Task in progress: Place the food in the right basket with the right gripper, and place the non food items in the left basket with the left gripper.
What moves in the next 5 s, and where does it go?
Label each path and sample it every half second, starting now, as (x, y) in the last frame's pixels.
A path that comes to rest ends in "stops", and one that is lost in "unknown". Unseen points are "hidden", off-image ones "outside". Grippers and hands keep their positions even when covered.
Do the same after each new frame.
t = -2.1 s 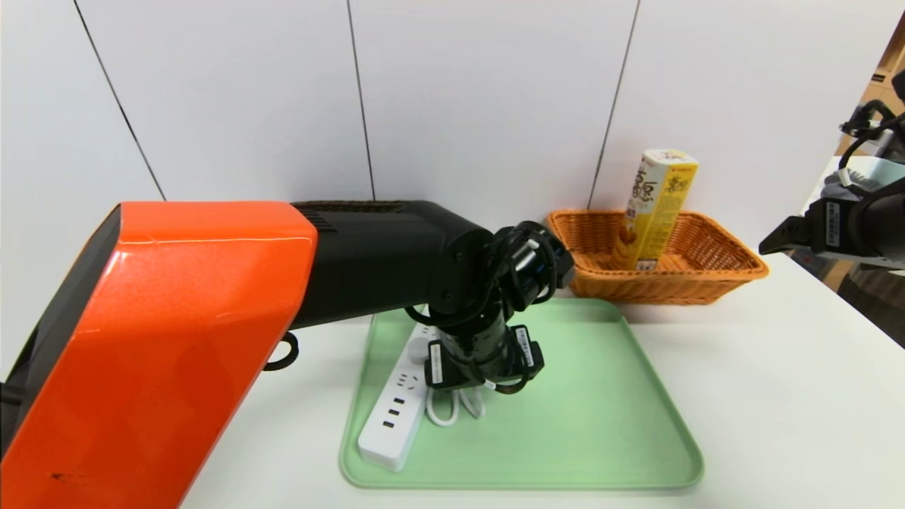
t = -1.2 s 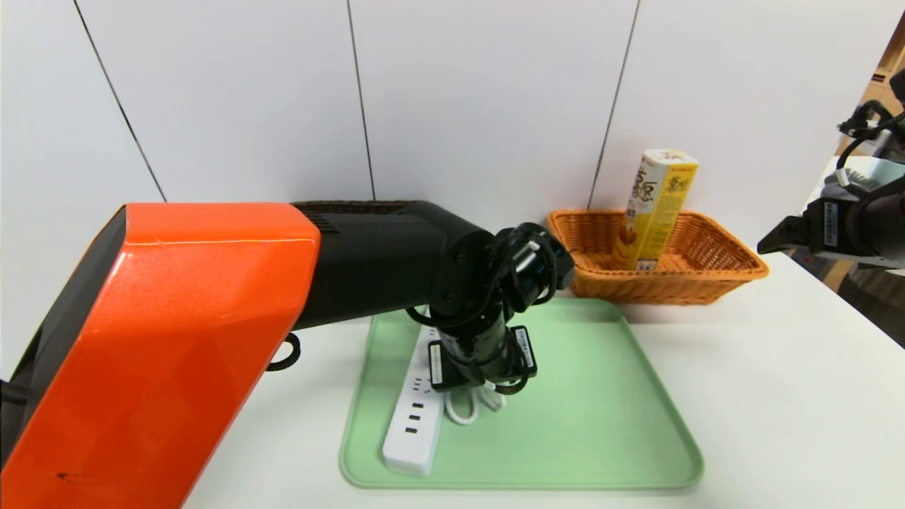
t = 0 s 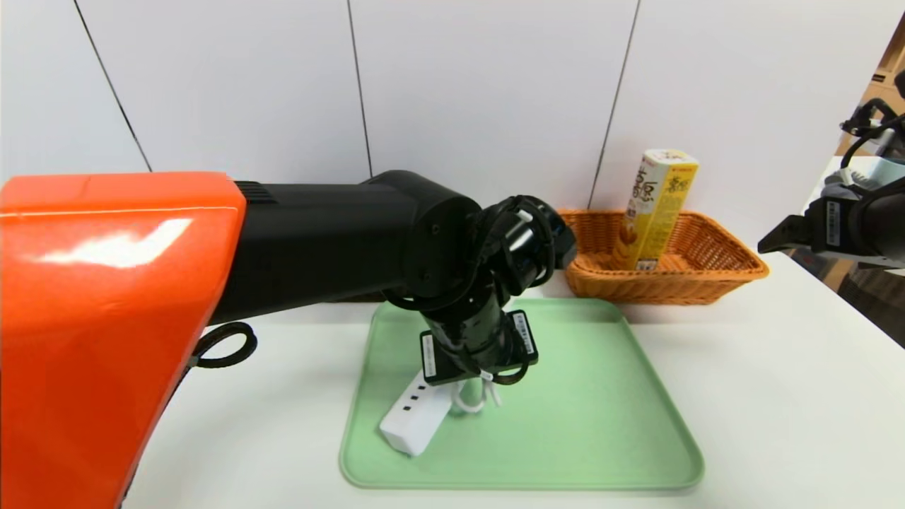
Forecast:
white power strip with cord: (460, 363) (469, 353) (470, 289) (442, 223) (363, 161) (350, 169) (339, 182) (338, 196) (340, 197) (347, 210) (350, 226)
robot's left gripper: (487, 364) (495, 349) (498, 272) (467, 203) (352, 144) (331, 160) (335, 197) (331, 208) (330, 206) (337, 220) (340, 229)
robot's right gripper: (823, 261) (824, 265) (825, 277) (829, 285) (838, 284) (847, 285) (854, 293) (853, 296) (846, 299) (837, 297) (825, 294)

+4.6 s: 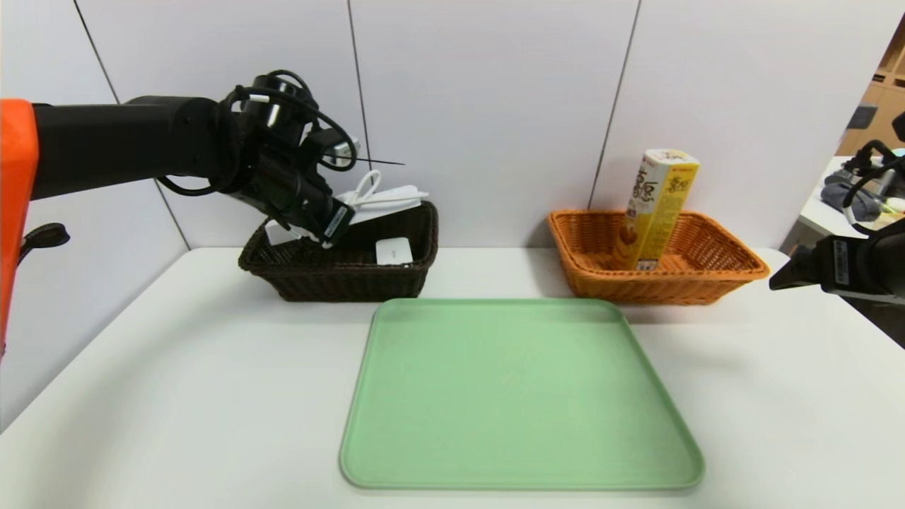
white power strip with cord: (348, 213) (351, 230) (353, 246) stops
robot's left gripper: (337, 223) (340, 230) (342, 226) (320, 186) (301, 144) (237, 227) (92, 271) outside outside outside outside
robot's right gripper: (834, 297) (824, 293) (821, 294) (827, 289) (808, 272) (819, 282) (873, 318) (900, 319) outside outside outside

